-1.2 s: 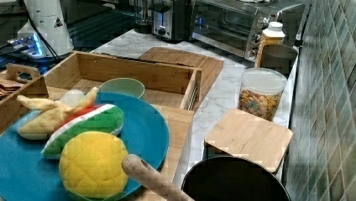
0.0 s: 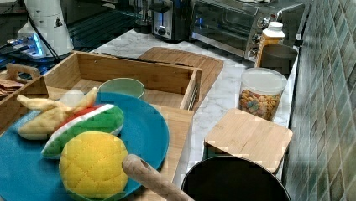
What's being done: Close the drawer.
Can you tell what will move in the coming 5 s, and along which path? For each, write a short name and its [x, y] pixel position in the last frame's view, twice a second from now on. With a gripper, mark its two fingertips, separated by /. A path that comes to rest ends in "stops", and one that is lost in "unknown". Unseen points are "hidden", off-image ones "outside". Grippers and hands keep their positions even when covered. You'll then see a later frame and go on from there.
wooden drawer: [122, 89] [122, 89] [122, 89] [122, 89] [122, 89] [122, 89] [120, 92] [116, 96] [110, 106] hidden hidden
robot gripper: outside outside [174, 39]/[175, 32] [168, 45]/[170, 39] [159, 54]/[161, 50] [151, 62]/[153, 60] [150, 66]/[151, 64] [147, 72]/[149, 69] [141, 83]/[143, 81] [133, 92]/[136, 89] [126, 100]/[128, 98]

